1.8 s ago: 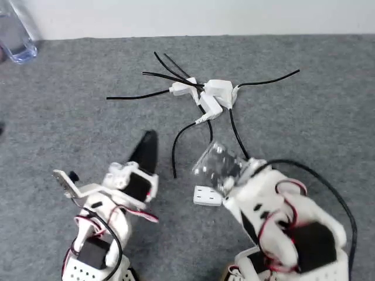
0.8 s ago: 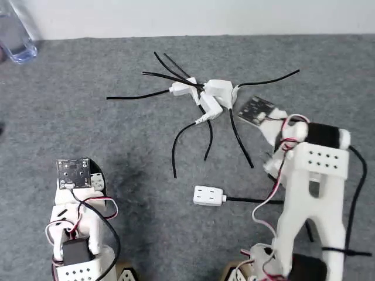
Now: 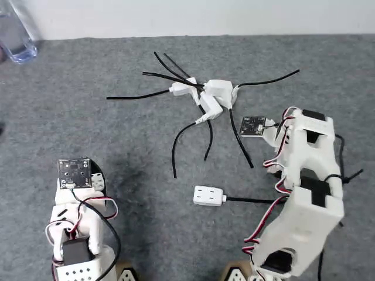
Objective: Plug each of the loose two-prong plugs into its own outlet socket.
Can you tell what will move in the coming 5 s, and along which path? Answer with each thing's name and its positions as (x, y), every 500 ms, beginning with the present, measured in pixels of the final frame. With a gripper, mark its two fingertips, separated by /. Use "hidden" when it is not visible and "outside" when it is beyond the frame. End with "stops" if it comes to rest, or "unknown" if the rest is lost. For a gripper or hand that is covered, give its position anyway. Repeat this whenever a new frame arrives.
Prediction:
left gripper: (84, 159)/(89, 158) (84, 159)/(89, 158) (84, 159)/(89, 158) (84, 159)/(89, 158) (84, 159)/(89, 158) (84, 159)/(89, 158) (84, 159)/(89, 158) (84, 159)/(89, 158) (108, 153)/(113, 153) (131, 145)/(135, 146) (153, 140)/(159, 141)
right gripper: (288, 187)/(294, 175) (285, 185)/(292, 174) (284, 185)/(289, 175) (281, 183)/(285, 177) (280, 182)/(283, 177) (279, 182)/(282, 177) (279, 182)/(282, 177) (279, 182)/(282, 177) (263, 181)/(265, 176) (243, 181)/(245, 176) (218, 183)/(221, 178)

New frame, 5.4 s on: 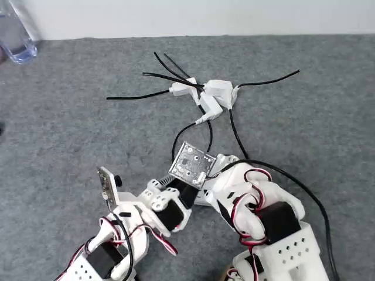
white plug with black cord: hidden hidden hidden (228, 183) (229, 185) (229, 185) (229, 185) (230, 184) (232, 184) (237, 184) (241, 183)
left gripper: (192, 169)/(197, 172) (198, 174)/(203, 178) (202, 174)/(207, 178) (203, 169)/(208, 172) (202, 167)/(207, 170) (201, 166)/(207, 169) (201, 165)/(206, 168) (201, 165)/(206, 167) (181, 163)/(186, 165) (131, 160)/(136, 161) (81, 157)/(86, 157)
right gripper: (213, 182)/(216, 177) (212, 182)/(215, 177) (212, 180)/(216, 175) (214, 179)/(217, 174) (216, 181)/(220, 176) (217, 181)/(220, 176) (217, 181)/(220, 175) (217, 180)/(221, 175) (220, 181)/(224, 175) (224, 181)/(227, 176) (228, 181)/(231, 176)

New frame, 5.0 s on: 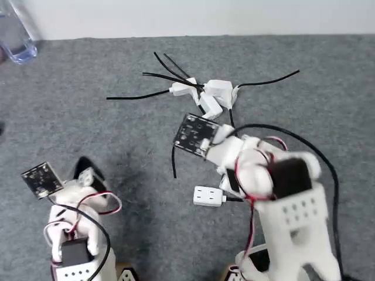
white plug with black cord: (241, 183) (239, 183) (229, 183) (218, 183) (223, 182) (223, 182) (224, 181) (226, 179) (227, 181) (230, 176) (229, 173)
left gripper: (81, 157)/(86, 157) (74, 176)/(79, 176) (76, 181)/(81, 180) (77, 185)/(82, 184) (77, 185)/(82, 184) (77, 185)/(82, 184) (77, 185)/(82, 184) (77, 185)/(82, 184) (77, 185)/(82, 184) (81, 176)/(86, 176) (102, 149)/(107, 149)
right gripper: (228, 181)/(231, 176) (227, 181)/(229, 176) (220, 184)/(221, 178) (213, 187)/(213, 180) (218, 186)/(217, 179) (219, 186)/(218, 180) (219, 185)/(219, 178) (220, 182)/(220, 176) (222, 183)/(222, 176) (223, 179)/(223, 172) (218, 174)/(219, 168)

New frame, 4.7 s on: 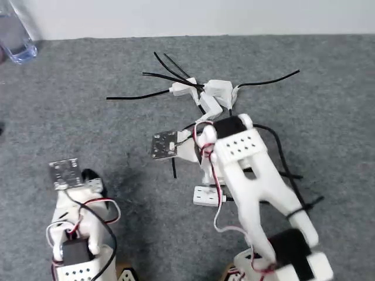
white plug with black cord: (231, 173) (227, 174) (224, 172) (221, 169) (219, 170) (221, 180) (223, 184) (224, 188) (225, 191) stops
left gripper: (84, 170)/(88, 170) (114, 135)/(119, 136) (146, 146)/(151, 147) (179, 167)/(183, 170) (198, 180)/(203, 184) (198, 178)/(202, 181) (198, 176)/(203, 179) stops
right gripper: (223, 175)/(223, 169) (214, 173)/(216, 168) (211, 170)/(213, 164) (208, 166)/(212, 160) (205, 165)/(209, 159) (207, 175)/(211, 169) (208, 179)/(212, 173) (209, 182)/(213, 176) (209, 185)/(213, 178) (210, 187)/(214, 180) (211, 188)/(215, 180)

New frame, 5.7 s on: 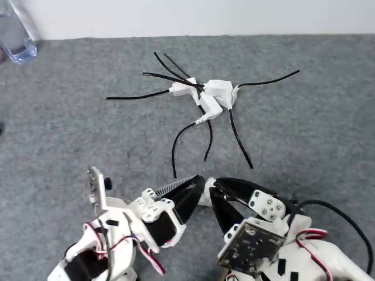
white plug with black cord: (226, 192) (229, 184) hidden (220, 179) (225, 178) (240, 177) (253, 179) (263, 183) (274, 186) stops
left gripper: (197, 175)/(203, 178) (196, 174)/(200, 177) (138, 153)/(143, 155) (84, 159)/(89, 159) (67, 182)/(72, 181) (66, 190)/(71, 188) stops
right gripper: (212, 188)/(217, 181) (217, 183)/(222, 176) (217, 182)/(221, 176) (213, 180)/(216, 174) (216, 179)/(218, 169) (252, 182)/(256, 168) (271, 185)/(277, 170) (268, 187)/(274, 172) (265, 190)/(271, 174) (261, 190)/(266, 178) (260, 190)/(264, 179)

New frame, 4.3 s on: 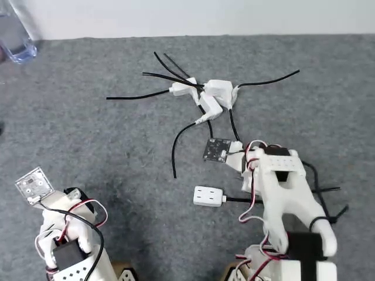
white plug with black cord: (274, 186) (273, 187) (273, 187) (271, 189) (275, 192) (278, 192) (278, 193) (269, 186) (258, 189) (252, 191) hidden
left gripper: (66, 190)/(71, 188) (66, 190)/(71, 188) (66, 190)/(71, 188) (66, 190)/(71, 188) (66, 190)/(71, 188) (66, 190)/(71, 188) (69, 188)/(74, 187) (92, 176)/(97, 175) (127, 153)/(131, 154) (168, 157)/(173, 159) (190, 170)/(195, 174)
right gripper: (261, 190)/(266, 177) (261, 190)/(265, 179) (260, 190)/(264, 180) (257, 189)/(260, 182) (263, 191)/(265, 185) (265, 192)/(268, 187) (265, 191)/(267, 186) (254, 184)/(257, 179) (237, 183)/(240, 178) (227, 183)/(231, 178) (223, 185)/(227, 180)

